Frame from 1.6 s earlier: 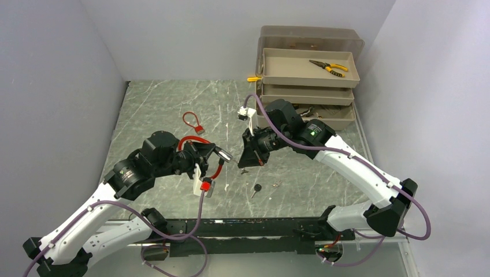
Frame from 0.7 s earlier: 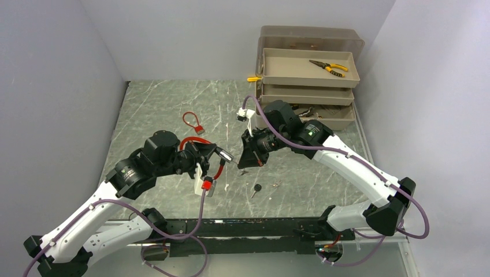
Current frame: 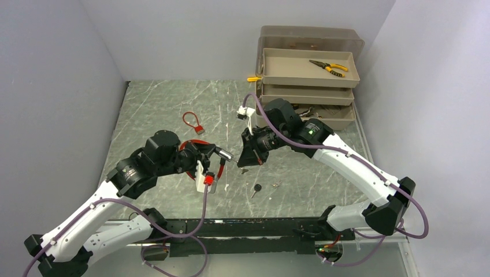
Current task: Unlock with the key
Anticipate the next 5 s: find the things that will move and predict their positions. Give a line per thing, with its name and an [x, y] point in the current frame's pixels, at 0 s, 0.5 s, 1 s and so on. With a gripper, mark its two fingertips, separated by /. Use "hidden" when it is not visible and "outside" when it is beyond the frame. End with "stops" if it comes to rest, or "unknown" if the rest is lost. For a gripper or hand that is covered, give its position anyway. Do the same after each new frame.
red cable lock with silver cylinder: [204, 161] [206, 166] [206, 169] [205, 168] [206, 163] [207, 160] [207, 167] [205, 185] [205, 191] [202, 188] [205, 193]
small keys on a ring: [241, 167] [241, 167] [242, 169] [248, 171] [249, 171] [246, 172] [246, 172] hidden [256, 159] [254, 157] [250, 164]
robot's left gripper: [214, 148]/[214, 149] [216, 155]/[216, 155] [216, 156]/[216, 156] [214, 155]/[214, 155] [215, 152]/[215, 153] [216, 150]/[216, 150] [216, 151]/[216, 151] [214, 167]/[214, 167] [212, 167]/[212, 167] [212, 164]/[212, 164] [217, 154]/[214, 170]
robot's right gripper: [238, 164]/[238, 164] [237, 164]/[237, 164] [239, 166]/[239, 166] [247, 169]/[247, 169] [247, 169]/[247, 168] [244, 170]/[244, 170] [244, 168]/[244, 167] [253, 167]/[253, 167] [258, 158]/[258, 157] [254, 156]/[254, 156] [249, 163]/[250, 163]

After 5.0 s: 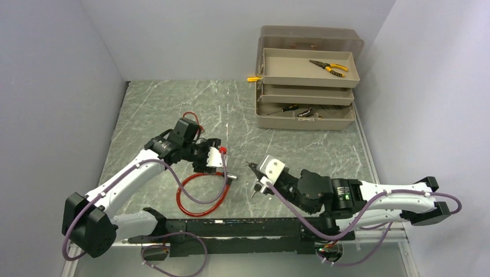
small keys on a ring: [250, 165] [247, 171] hidden hidden hidden [234, 166] [233, 170] stops
robot's left gripper: [218, 152]/[215, 169] [232, 146]/[226, 165] [234, 159]/[231, 165] [234, 164]/[231, 171] [233, 167]/[232, 169] [232, 167]/[232, 167] [223, 170]/[223, 170] [225, 175]/[225, 175] [228, 171]/[228, 171] stops
robot's right gripper: [250, 164]/[250, 164] [241, 169]/[241, 169] [237, 169]/[238, 169] [237, 168]/[238, 168] [236, 168]/[236, 168] [235, 169]/[236, 166] [246, 150]/[253, 139] [243, 158]/[243, 148] [237, 168]/[235, 161] [232, 169]/[231, 167] [232, 171]/[232, 171]

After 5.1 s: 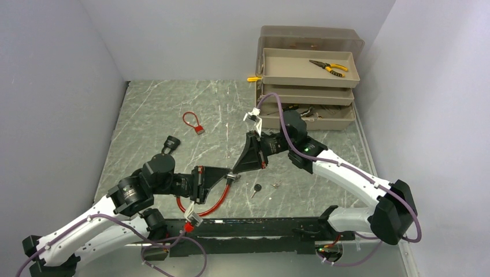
red cable lock with silver cylinder: [205, 194] [205, 194] [205, 194] [204, 194] [204, 194] [204, 181] [204, 163] stops
small keys on a ring: [233, 174] [246, 170] [260, 167] [262, 163] [264, 160] [262, 162] [254, 171] [248, 168] [244, 166] stops
robot's left gripper: [229, 171]/[229, 171] [228, 155]/[222, 164] [214, 166]/[209, 179] [221, 171]/[216, 182] [222, 176]/[221, 179] [222, 161]/[222, 161] [215, 150]/[215, 150] [208, 147]/[208, 147] [211, 149]/[211, 149] stops
robot's right gripper: [233, 171]/[233, 170] [246, 159]/[246, 159] [258, 163]/[258, 162] [262, 161]/[262, 161] [264, 155]/[265, 155] [264, 151]/[264, 151] [251, 173]/[251, 172] [246, 163]/[246, 163] [243, 161]/[243, 161] [240, 158]/[240, 158] [239, 159]/[239, 159]

